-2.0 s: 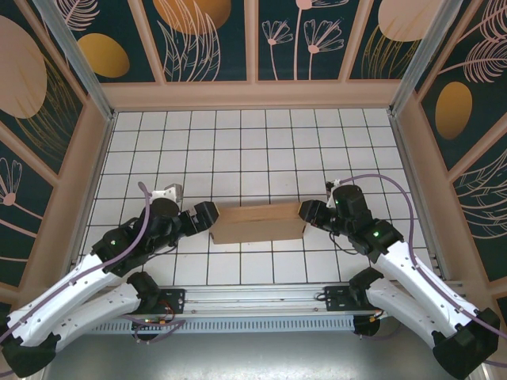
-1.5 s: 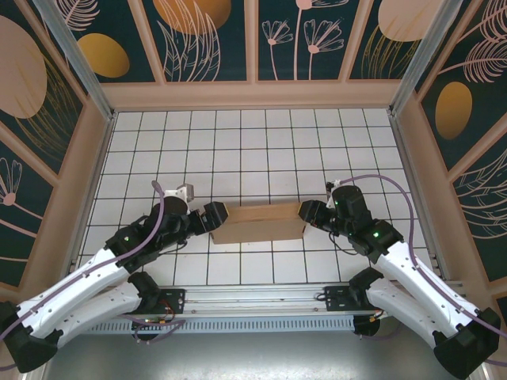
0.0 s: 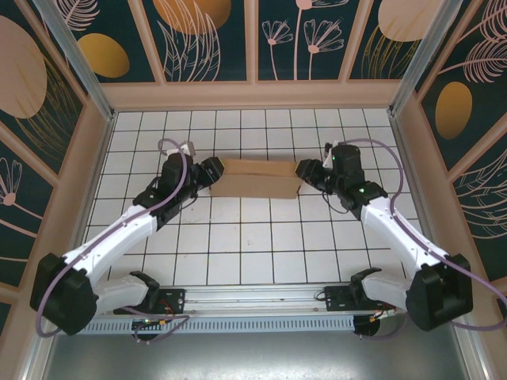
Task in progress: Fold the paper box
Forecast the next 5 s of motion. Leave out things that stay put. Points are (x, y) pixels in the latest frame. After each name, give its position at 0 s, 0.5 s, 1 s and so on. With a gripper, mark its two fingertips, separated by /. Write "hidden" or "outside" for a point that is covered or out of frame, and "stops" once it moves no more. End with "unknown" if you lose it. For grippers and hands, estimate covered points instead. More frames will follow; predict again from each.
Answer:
brown cardboard box: (256, 179) (256, 166) stops
robot's left gripper: (208, 169)/(220, 163) (211, 156)/(221, 150) (208, 165)/(223, 154) (195, 149)/(218, 140) (182, 138)/(208, 153) (194, 146)/(203, 159) (201, 147)/(206, 156) (204, 148)/(204, 148) stops
robot's right gripper: (297, 168)/(303, 172) (297, 155)/(302, 158) (293, 151)/(303, 156) (299, 140)/(313, 145) (296, 133)/(307, 125) (292, 152)/(301, 143) (295, 150)/(304, 141) (300, 146)/(308, 140) (306, 147)/(316, 134) (300, 151)/(306, 141) (301, 148)/(304, 143)

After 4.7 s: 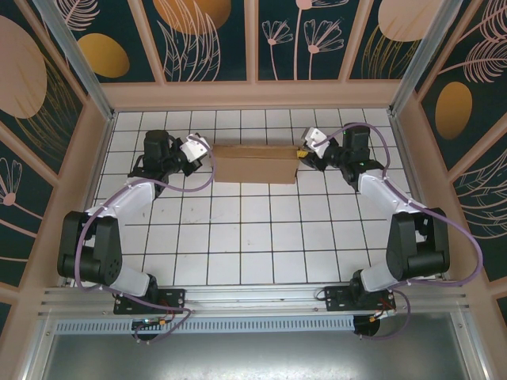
brown cardboard box: (256, 164) (257, 162) (258, 160) (259, 158) (261, 151) (259, 154) (259, 154) (258, 155) (258, 158) (261, 162) (262, 162)
robot's left gripper: (205, 147)/(205, 148) (205, 147)/(206, 148) (210, 145)/(210, 145) (215, 144)/(215, 144) (216, 137)/(216, 137) (216, 137)/(216, 137) (215, 136)/(215, 136) (213, 138)/(214, 138) (214, 142)/(215, 142) (216, 148)/(216, 148) (217, 149)/(217, 149)
robot's right gripper: (298, 152)/(303, 142) (303, 150)/(305, 146) (303, 148)/(303, 148) (302, 143)/(302, 143) (301, 133)/(301, 133) (301, 138)/(301, 138) (301, 138)/(301, 138) (301, 140)/(302, 140) (301, 146)/(301, 146) (297, 153)/(306, 152) (314, 133)/(331, 134)

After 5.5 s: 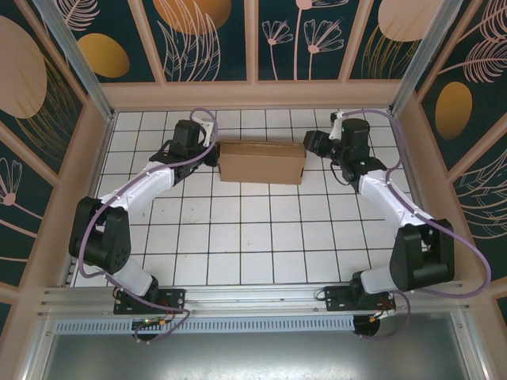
brown cardboard box: (262, 162) (263, 163) (263, 164) (262, 164) (262, 164) (262, 161) (261, 153) (259, 156) (256, 162) (253, 169) (253, 170)
robot's left gripper: (217, 149)/(217, 149) (210, 153)/(221, 154) (211, 160)/(222, 162) (206, 151)/(218, 149) (215, 161)/(221, 158) (218, 154)/(221, 152) (215, 140)/(218, 139) (213, 140)/(215, 139) (213, 170)/(216, 169) (207, 191)/(216, 186) (176, 159)/(199, 151)
robot's right gripper: (307, 136)/(318, 139) (306, 146)/(314, 148) (305, 145)/(313, 148) (305, 145)/(313, 148) (305, 151)/(312, 153) (303, 151)/(308, 152) (299, 136)/(303, 138) (296, 143)/(300, 145) (296, 171)/(301, 171) (291, 181)/(302, 183) (303, 156)/(327, 162)

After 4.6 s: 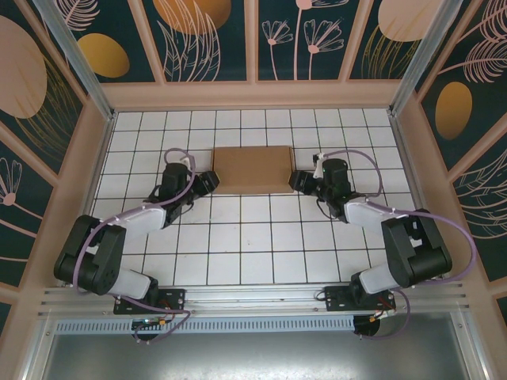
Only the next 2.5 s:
robot's left gripper: (206, 181)/(216, 176) (157, 154)/(183, 146) (138, 182)/(168, 179) (135, 173)/(164, 170) stops
robot's right gripper: (291, 176)/(303, 179) (317, 147)/(343, 154) (345, 170)/(375, 175) (344, 178)/(371, 182) (343, 167)/(369, 170) (342, 167)/(369, 170)

